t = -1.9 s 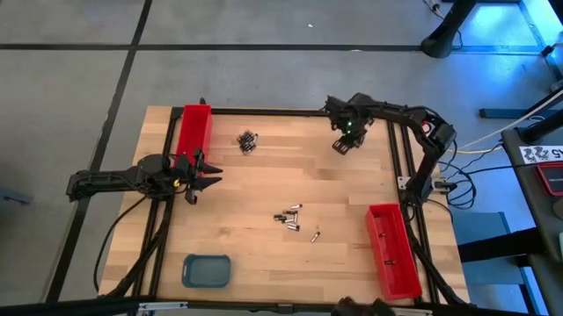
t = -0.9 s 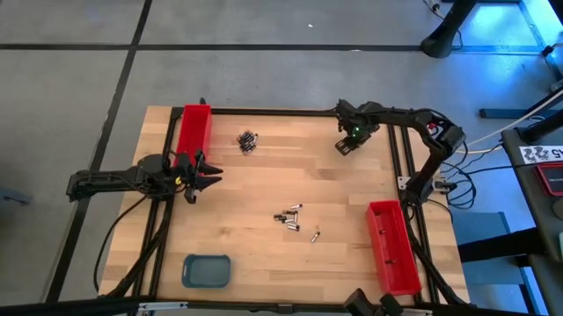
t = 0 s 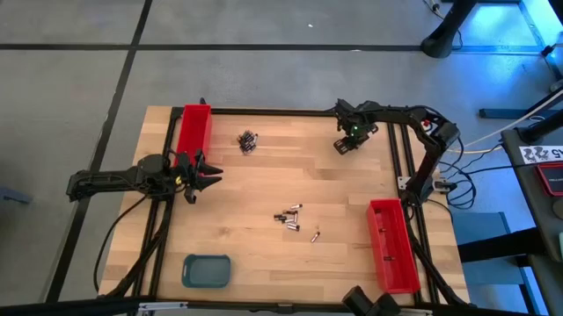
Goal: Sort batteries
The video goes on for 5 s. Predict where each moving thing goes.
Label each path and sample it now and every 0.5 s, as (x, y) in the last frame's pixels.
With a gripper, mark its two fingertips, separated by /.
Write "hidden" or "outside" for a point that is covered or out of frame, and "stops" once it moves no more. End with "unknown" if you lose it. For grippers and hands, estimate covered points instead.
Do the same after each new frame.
robot's left gripper: (223, 172)/(222, 178) (223, 172)/(222, 178) (223, 172)/(222, 178) (223, 172)/(222, 178) (223, 172)/(222, 178) (223, 171)/(222, 178) (223, 171)/(221, 176) (223, 169)/(222, 169) (222, 158)/(222, 160) (239, 150)/(243, 153) (232, 152)/(237, 153)
robot's right gripper: (350, 149)/(355, 146) (351, 149)/(352, 148) (355, 156)/(356, 155) (382, 217)/(382, 217) (393, 249)/(393, 248) (387, 249)/(387, 247) (385, 249)/(385, 247) (391, 259)/(390, 252) (379, 234)/(381, 227) (352, 153)/(358, 149) (330, 150)/(335, 145)

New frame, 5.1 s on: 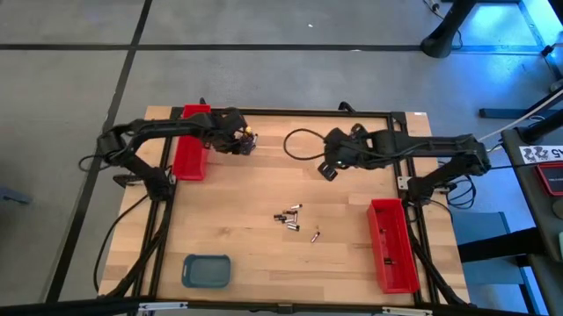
dark battery: (246, 145) hidden hidden hidden hidden (236, 154) hidden (293, 146) (291, 147) (292, 152) hidden
black and silver battery: (250, 147) hidden hidden (252, 149) (258, 153) (266, 159) (270, 162) stops
robot's left gripper: (233, 150)/(238, 150) (237, 150)/(242, 150) (238, 151)/(244, 151) (235, 152)/(245, 149) (233, 153)/(240, 152) (236, 155)/(237, 155) (250, 147)/(251, 147) (294, 140)/(294, 140) (293, 142)/(293, 143) (293, 152)/(293, 153) (289, 156)/(290, 161)
robot's right gripper: (327, 151)/(332, 146) (323, 155)/(327, 149) (323, 155)/(326, 148) (324, 154)/(326, 147) (323, 154)/(326, 147) (334, 150)/(337, 143) (339, 162)/(342, 156) (299, 161)/(301, 156) (286, 155)/(288, 150) (287, 156)/(288, 155) (319, 192)/(320, 192)

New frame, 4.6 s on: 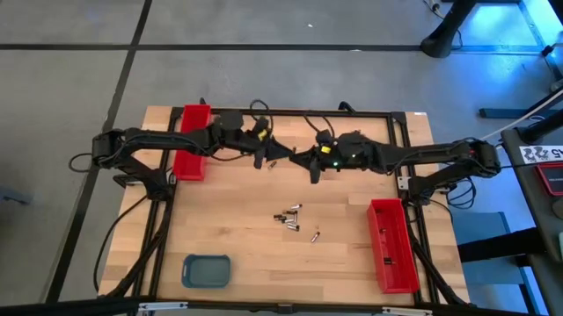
dark battery: (292, 154) hidden hidden hidden hidden hidden hidden (385, 259) stops
robot's left gripper: (292, 154)/(292, 156) (288, 157)/(289, 162) (288, 155)/(289, 160) (288, 155)/(290, 159) (288, 154)/(290, 159) (288, 154)/(290, 159) (286, 159)/(287, 165) (268, 200)/(265, 208) (274, 206)/(272, 215) (276, 211)/(275, 218) (279, 210)/(278, 214)
robot's right gripper: (291, 157)/(291, 156) (333, 208)/(333, 208) (401, 245)/(401, 244) (394, 251)/(395, 250) (392, 254)/(392, 251) (392, 258)/(393, 249) (393, 260)/(394, 250) (340, 200)/(345, 191) (321, 175)/(327, 168) (321, 182)/(327, 174) (321, 182)/(327, 174)

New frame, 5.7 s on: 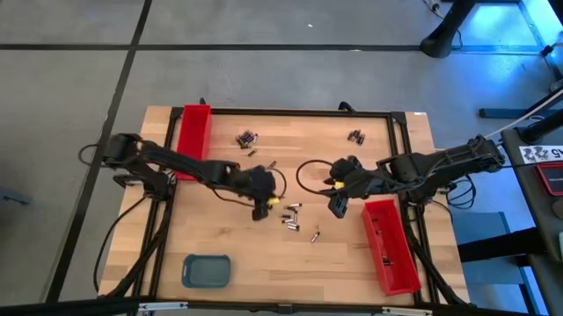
black and silver battery: (286, 216) (286, 216) (286, 216) (286, 216) (286, 216) (286, 216) (286, 216) (286, 216) (285, 215) (286, 209) (285, 185)
robot's left gripper: (278, 196)/(278, 196) (287, 172)/(287, 172) (284, 175)/(284, 175) (274, 178)/(274, 178) (269, 209)/(265, 217) (285, 207)/(284, 217) (282, 210)/(282, 217) (282, 212)/(281, 218) (283, 216)/(283, 220) (282, 213)/(282, 215) (284, 182)/(284, 184)
robot's right gripper: (320, 192)/(324, 183) (306, 182)/(310, 172) (308, 183)/(312, 174) (314, 193)/(318, 184) (317, 198)/(321, 189) (327, 193)/(332, 184) (327, 192)/(332, 184) (327, 192)/(332, 184) (327, 192)/(332, 183) (325, 190)/(330, 182) (305, 196)/(308, 188)

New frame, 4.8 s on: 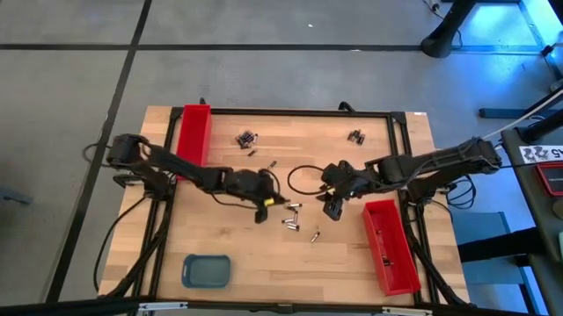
black and silver battery: (288, 201) (281, 162) (277, 156) (274, 153) (281, 154) (299, 155) hidden hidden hidden hidden hidden
robot's left gripper: (285, 199)/(285, 200) (278, 162)/(278, 163) (272, 153)/(272, 154) (272, 154)/(271, 155) (273, 154)/(272, 158) (276, 158)/(274, 167) (275, 153)/(276, 162) stops
robot's right gripper: (317, 198)/(320, 189) (292, 172)/(295, 163) (280, 155)/(280, 145) (269, 159)/(270, 150) (271, 152)/(271, 151) (314, 167)/(314, 165) (374, 234)/(374, 233) (385, 252)/(385, 250) (381, 246)/(381, 245) (382, 245)/(382, 244) (386, 246)/(385, 245)

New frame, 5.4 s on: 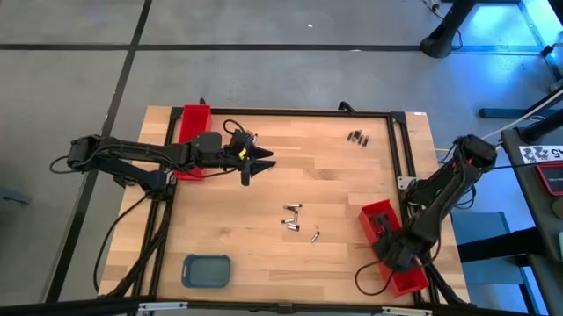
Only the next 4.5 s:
robot's left gripper: (273, 154)/(275, 163) (273, 154)/(275, 163) (273, 154)/(275, 163) (273, 154)/(275, 163) (273, 154)/(275, 163) (273, 154)/(275, 163) (273, 154)/(275, 163) (272, 161)/(274, 171) (272, 162)/(273, 172) (271, 165)/(272, 175)
robot's right gripper: (383, 246)/(382, 245) (382, 251)/(381, 248) (389, 259)/(387, 249) (383, 252)/(382, 239) (354, 211)/(355, 208) (366, 206)/(366, 205) (349, 187)/(349, 186) (350, 173)/(351, 171) (358, 201)/(367, 190) (368, 211)/(378, 201)

